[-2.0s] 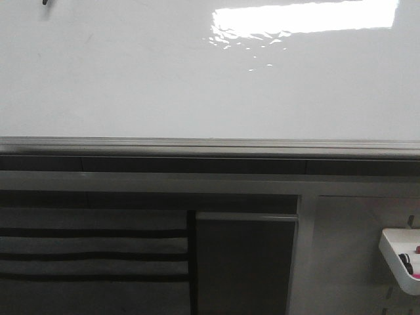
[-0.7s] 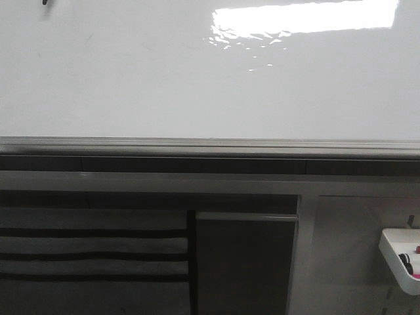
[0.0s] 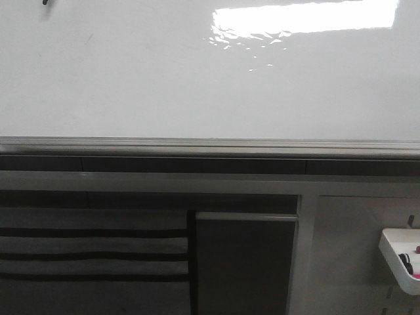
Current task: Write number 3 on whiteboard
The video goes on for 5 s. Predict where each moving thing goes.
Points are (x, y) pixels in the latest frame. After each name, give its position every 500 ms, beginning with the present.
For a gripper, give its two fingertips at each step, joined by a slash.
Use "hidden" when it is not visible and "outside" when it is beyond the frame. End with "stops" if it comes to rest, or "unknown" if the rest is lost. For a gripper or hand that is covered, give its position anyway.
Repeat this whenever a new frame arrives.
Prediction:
black whiteboard marker with taped red magnet: (45, 2) (45, 2) (45, 2) (45, 2) (45, 2) (45, 2) (45, 2) (45, 2) (51, 4) (59, 6) (100, 8)
left gripper: outside outside outside outside outside outside outside outside outside (50, 22)/(39, 9) (86, 27)/(75, 12)

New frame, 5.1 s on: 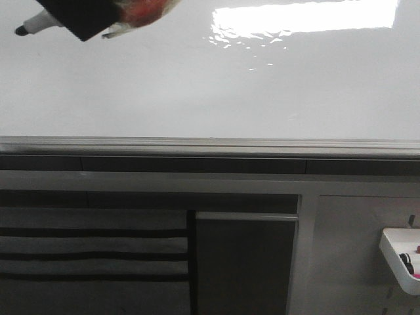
black whiteboard marker with taped red magnet: (115, 9) (123, 10) (125, 10) hidden hidden hidden (358, 2) (303, 8) (263, 27) (282, 45) (290, 62)
left gripper: (100, 30)/(89, 13) (106, 31)/(95, 14) (106, 31)/(95, 14) (89, 23)/(78, 10) (72, 15)/(61, 5) (54, 6)/(44, 0) outside outside outside outside outside
right gripper: outside (214, 2)/(203, 0) outside outside outside outside outside outside (287, 22)/(270, 17) (301, 42)/(284, 38) (308, 61)/(291, 57)

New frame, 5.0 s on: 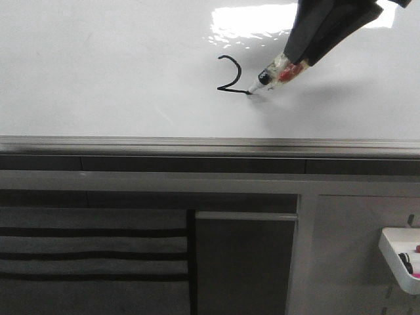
black whiteboard marker with taped red magnet: (290, 63) (230, 77) (212, 4) (249, 11) (255, 15) (234, 9) (224, 6) (202, 7) (113, 21) (62, 33) (65, 36)
left gripper: outside outside outside (132, 39)/(132, 17) (202, 32)/(202, 15) (208, 35)/(198, 18) (209, 37)/(196, 17) (186, 35)/(177, 18) (106, 49)/(91, 41) (61, 61)/(38, 59) (66, 64)/(41, 61)
right gripper: (308, 62)/(291, 58) (251, 94)/(234, 91) outside outside (313, 5)/(299, 0) outside outside outside outside outside outside

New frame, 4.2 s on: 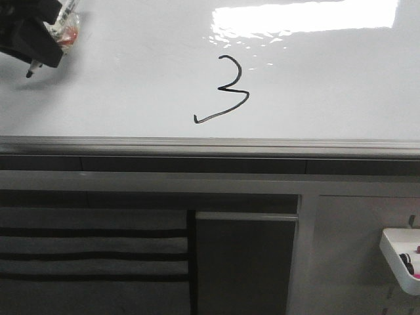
black whiteboard marker with taped red magnet: (60, 31) (63, 34) (66, 37) (69, 40) stops
left gripper: (58, 60)/(37, 58) (63, 62)/(40, 60) (68, 65)/(42, 61) (72, 67)/(45, 63) outside outside outside outside outside outside outside

